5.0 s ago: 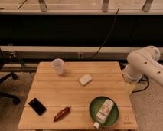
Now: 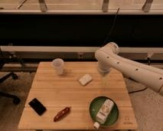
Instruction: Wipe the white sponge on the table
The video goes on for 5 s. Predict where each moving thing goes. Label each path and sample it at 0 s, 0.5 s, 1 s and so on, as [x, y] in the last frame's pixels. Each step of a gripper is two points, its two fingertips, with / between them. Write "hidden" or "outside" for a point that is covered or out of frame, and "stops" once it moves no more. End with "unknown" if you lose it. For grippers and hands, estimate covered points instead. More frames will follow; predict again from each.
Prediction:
robot's right gripper: [103, 86]/[96, 71] [102, 85]/[94, 71] [100, 84]/[92, 70] [99, 84]/[91, 70] [98, 84]/[90, 70] [98, 83]/[88, 70] [97, 82]/[86, 70] [96, 82]/[85, 71] [96, 82]/[84, 72] [95, 82]/[82, 73] [94, 82]/[81, 75]

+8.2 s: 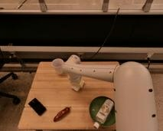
white sponge: [78, 86] [72, 88] [69, 89] [74, 90] [79, 89] [81, 84] [75, 82] [73, 85] [74, 90] [77, 89] [81, 85]
robot's right gripper: [77, 87]/[76, 86] [71, 89]/[70, 89] [68, 90]/[67, 90] [72, 91]/[71, 90] [79, 90]/[78, 90] [80, 85]/[79, 84] [74, 83]/[73, 83] [66, 86]/[65, 86] [69, 92]/[68, 92] [78, 91]/[78, 91] [80, 85]/[79, 85]

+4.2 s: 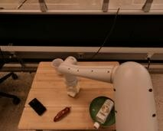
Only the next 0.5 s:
white sponge: [74, 91] [79, 87]
robot's right gripper: [73, 92]/[72, 92] [79, 89]/[79, 89]

